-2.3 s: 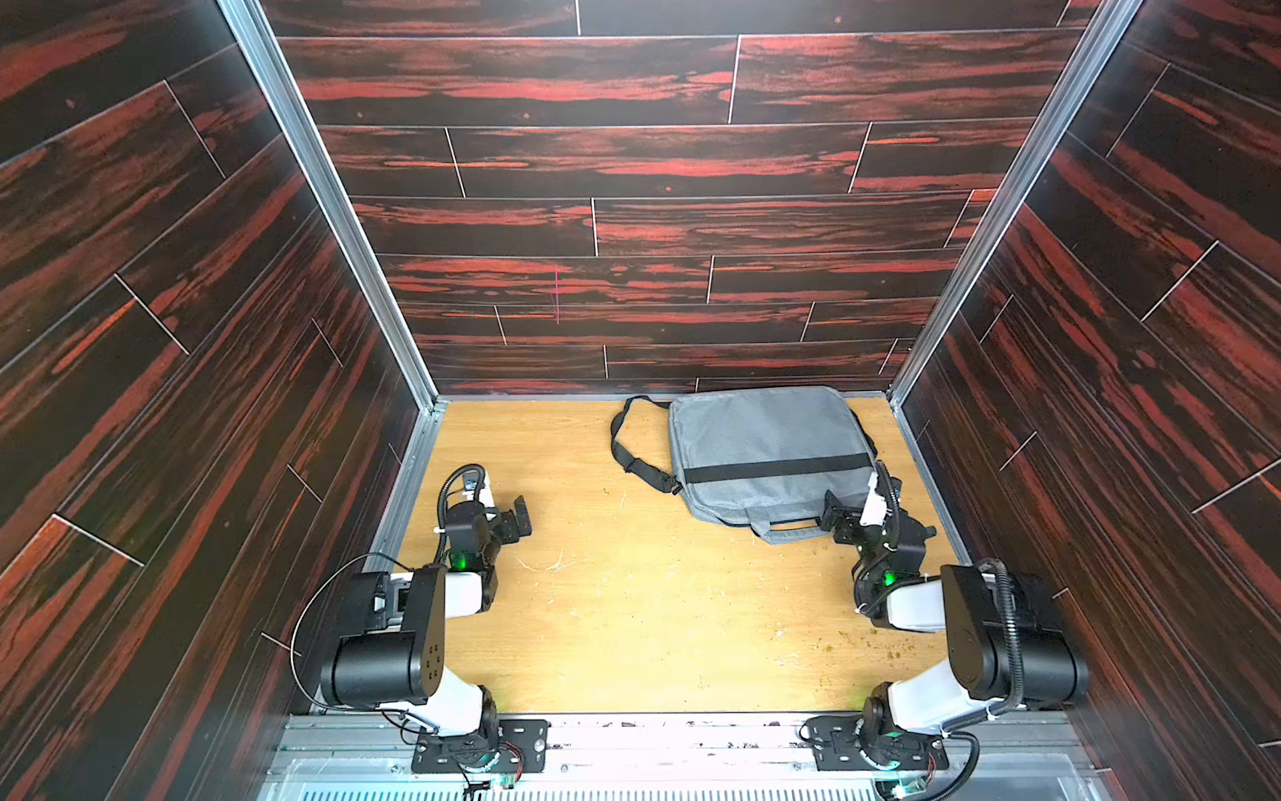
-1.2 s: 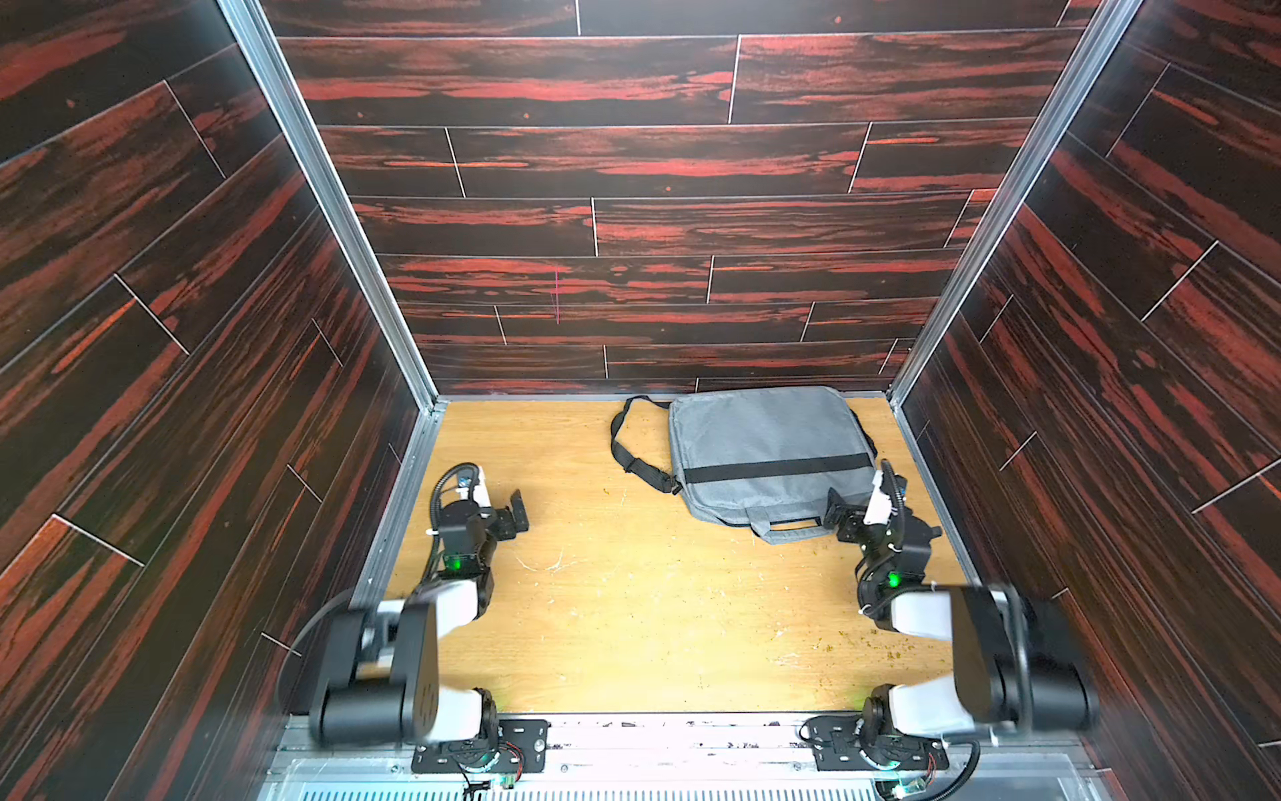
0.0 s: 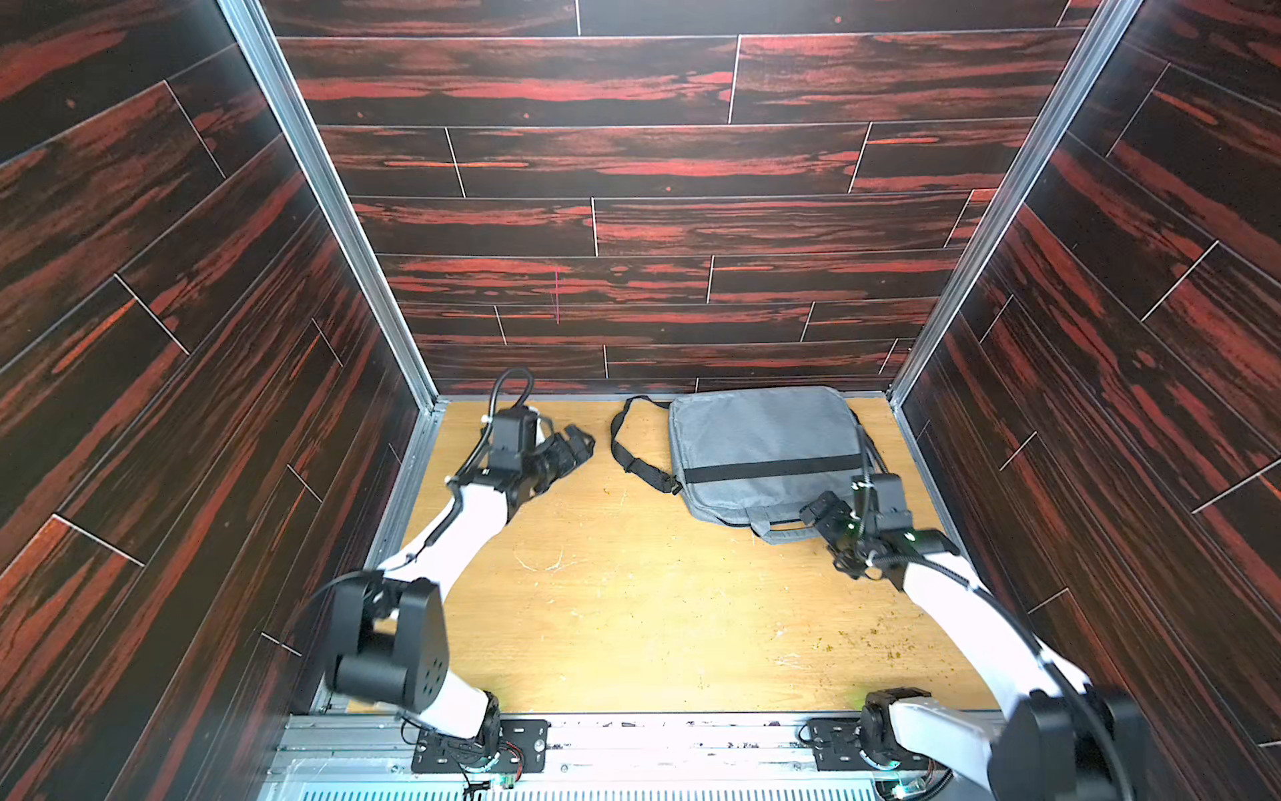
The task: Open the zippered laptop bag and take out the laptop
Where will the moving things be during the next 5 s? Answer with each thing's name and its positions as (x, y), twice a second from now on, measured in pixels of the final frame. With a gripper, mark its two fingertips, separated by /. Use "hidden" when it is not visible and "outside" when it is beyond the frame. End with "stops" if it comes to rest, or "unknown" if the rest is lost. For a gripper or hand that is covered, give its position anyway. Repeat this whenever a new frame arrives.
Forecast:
grey laptop bag: (771, 457) (771, 457) (771, 457) (771, 457) (766, 471) (761, 497) (763, 505) (718, 497) (657, 495) (599, 505) (573, 510)
robot's left gripper: (560, 464)/(592, 439) (588, 457)/(619, 431) (592, 455)/(622, 429) (595, 458)/(624, 431) (613, 447)/(643, 423) (643, 466)/(671, 449) (659, 470)/(665, 467) (647, 479)/(650, 478) (573, 537)/(575, 535) (525, 584)/(527, 581) (507, 591)/(509, 588)
robot's right gripper: (802, 511)/(833, 548) (791, 498)/(808, 531) (786, 498)/(797, 523) (788, 509)/(789, 511) (788, 524)/(789, 524) (782, 561)/(783, 561) (785, 569)/(785, 569) (784, 560)/(784, 560) (722, 509)/(722, 509) (656, 498)/(657, 498) (637, 500)/(638, 500)

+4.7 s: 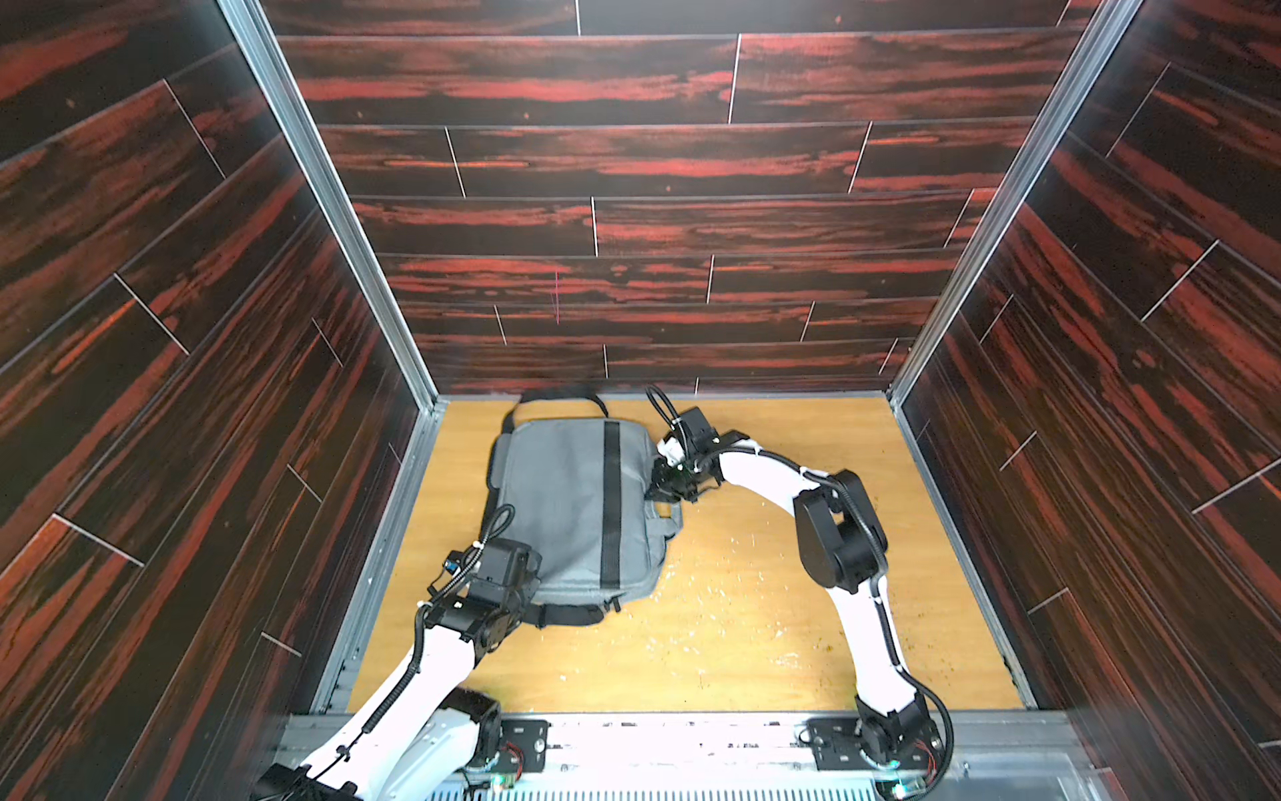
robot's left gripper: (519, 588)/(520, 585) (508, 592)/(511, 588) (510, 593)/(513, 588) (511, 593)/(521, 582) (491, 569)/(535, 546) (507, 551)/(545, 578) (512, 593)/(520, 638) (525, 585)/(526, 611) (528, 591)/(528, 592) stops
robot's right gripper: (646, 497)/(646, 497) (636, 496)/(644, 498) (648, 490)/(653, 492) (653, 492)/(659, 493) (669, 472)/(686, 476) (678, 525)/(699, 526) (660, 570)/(682, 569) (642, 601)/(660, 598) (632, 612)/(647, 610) (611, 616)/(624, 609) (603, 614)/(614, 608)

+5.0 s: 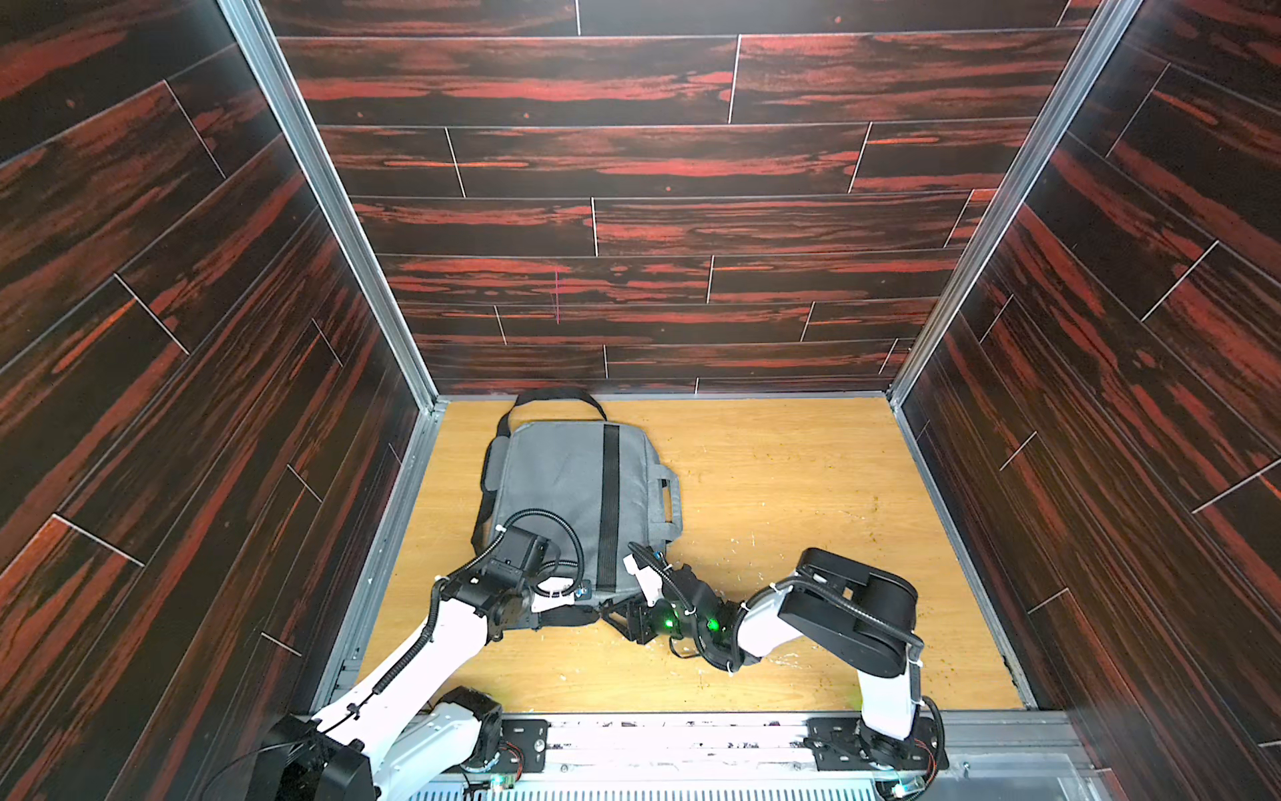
grey laptop bag: (574, 511) (574, 511) (574, 511) (574, 511) (574, 511) (574, 511) (574, 512) (574, 514) (574, 515) (603, 516) (642, 519)
robot's left gripper: (530, 590)/(530, 593) (530, 590)/(530, 593) (530, 590)/(530, 593) (529, 589)/(529, 593) (528, 589)/(528, 592) (528, 589)/(528, 593) (530, 591)/(530, 594) (529, 593)/(529, 596) (530, 594)/(530, 597) (530, 591)/(529, 594) (551, 554)/(550, 561)
robot's right gripper: (603, 614)/(614, 608) (603, 612)/(606, 610) (614, 615)/(615, 615) (637, 612)/(637, 612) (666, 590)/(666, 590) (672, 564)/(691, 558) (659, 479)/(678, 480) (647, 455)/(666, 457) (646, 460)/(652, 460) (672, 472)/(673, 472) (732, 507)/(733, 507)

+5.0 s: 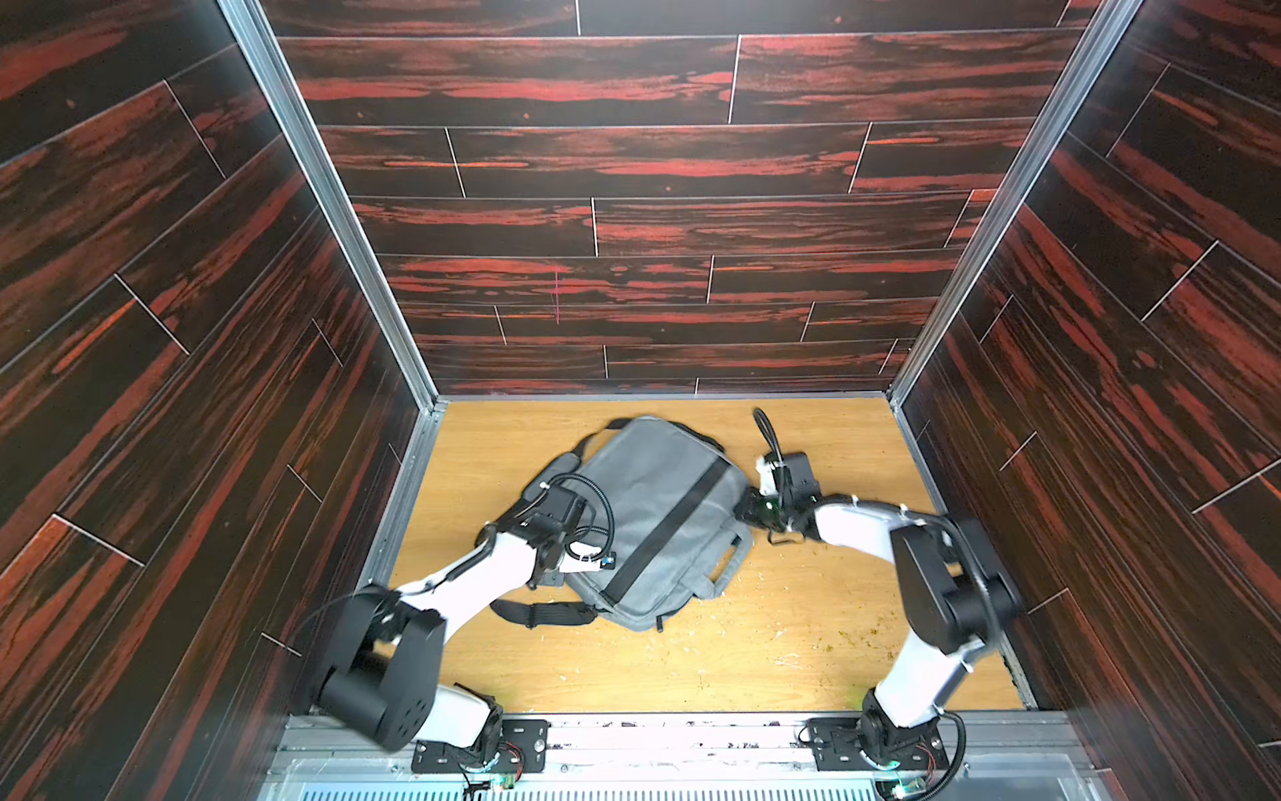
grey laptop bag: (644, 519) (679, 521) (682, 523) (680, 523) (669, 523) (669, 519) (670, 519) stops
robot's left gripper: (551, 552)/(550, 559) (572, 508)/(569, 530) (583, 486)/(580, 512) (580, 478)/(578, 507) (558, 461)/(562, 505) (526, 454)/(560, 487) (535, 573)/(575, 554) (570, 582)/(584, 550) (586, 578)/(590, 568) (589, 569)/(589, 567) (595, 561)/(595, 559)
robot's right gripper: (735, 510)/(735, 510) (762, 548)/(763, 549) (756, 573)/(756, 574) (747, 577)/(747, 578) (730, 577)/(738, 590) (724, 545)/(743, 565) (733, 559)/(764, 566) (697, 586)/(728, 582) (667, 596)/(696, 588) (649, 594)/(675, 591) (605, 606)/(627, 606)

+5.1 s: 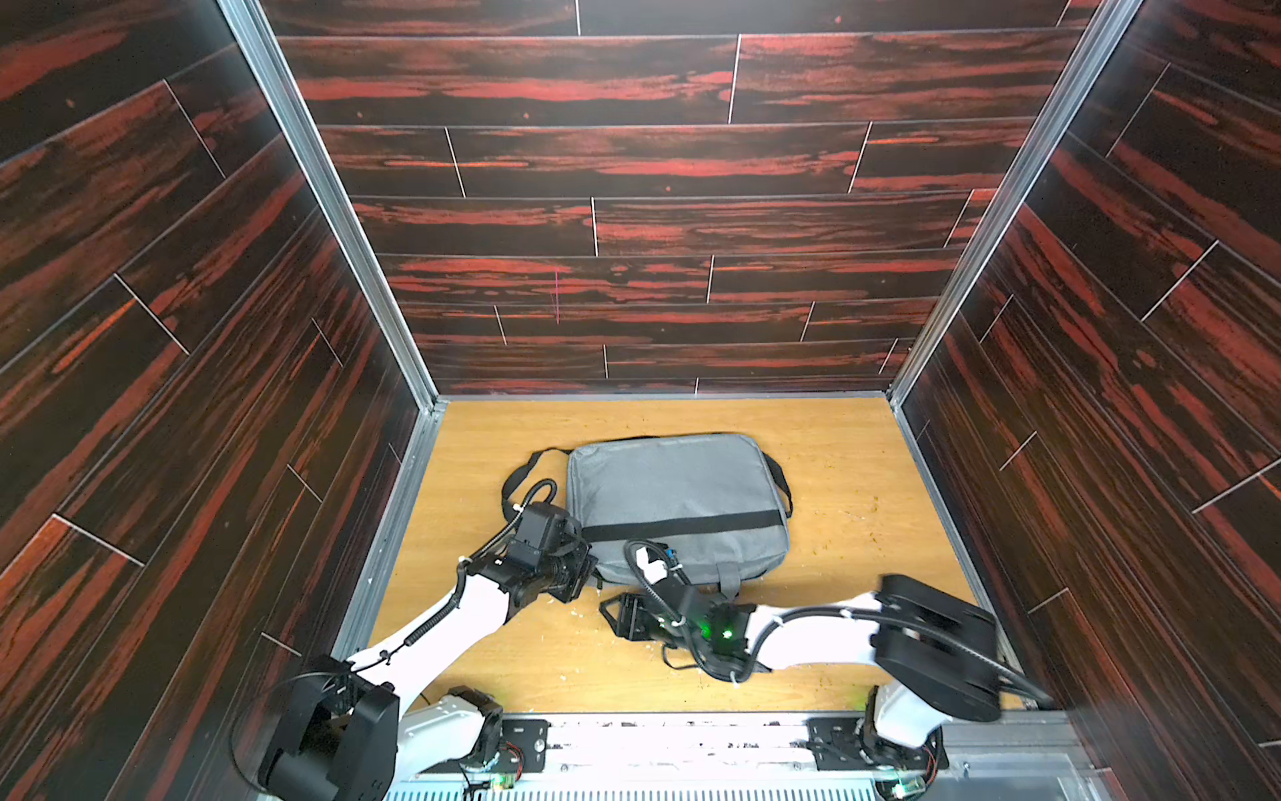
robot's right gripper: (600, 608)/(623, 608) (593, 590)/(615, 590) (601, 582)/(618, 583) (604, 578)/(611, 578) (610, 583)/(615, 583) (611, 587)/(617, 588) (616, 590)/(618, 591) (621, 592)/(622, 592) stops

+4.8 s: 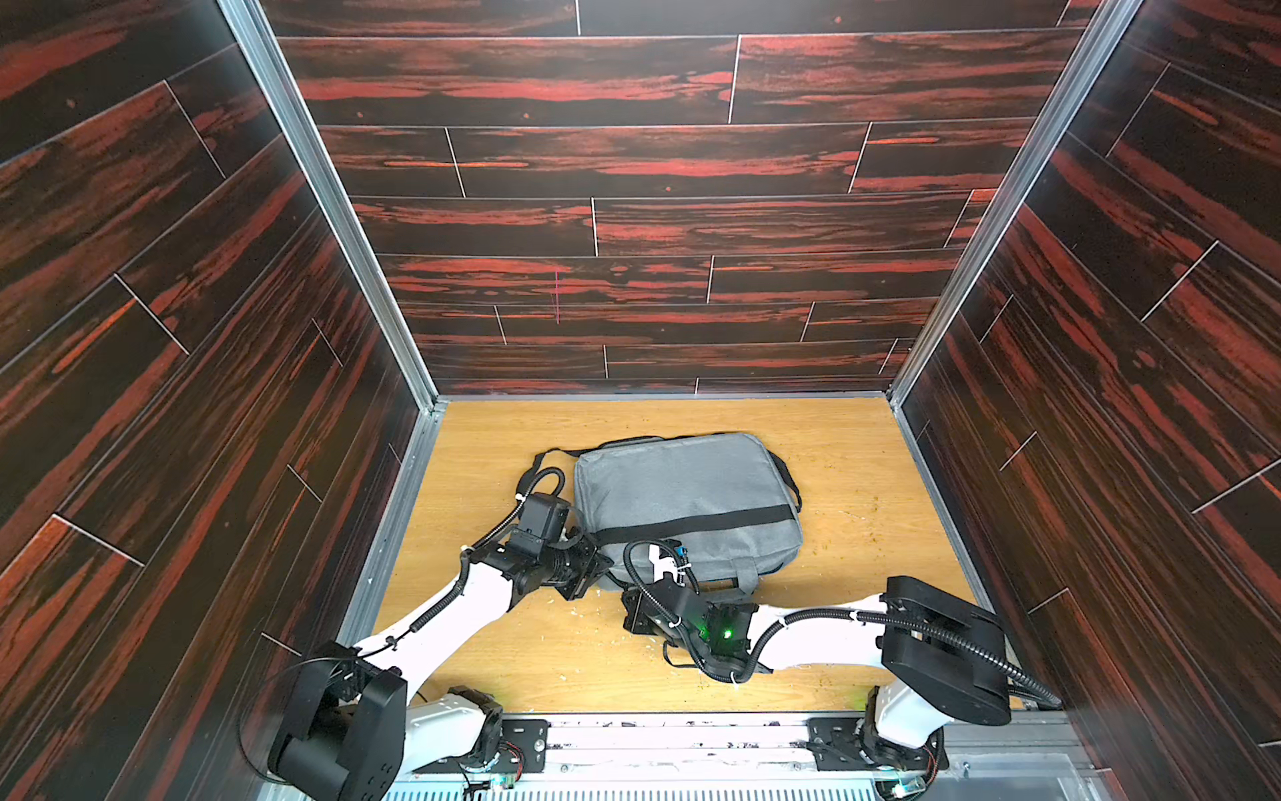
robot's right gripper: (624, 597)/(624, 597) (629, 597)/(629, 597) (636, 594)/(636, 594) (633, 591)/(633, 591) (641, 590)/(641, 590) (632, 583)/(632, 583) (620, 577)/(620, 577) (604, 573)/(604, 573) (620, 582)/(620, 582) (632, 585)/(632, 585) (620, 583)/(620, 583)

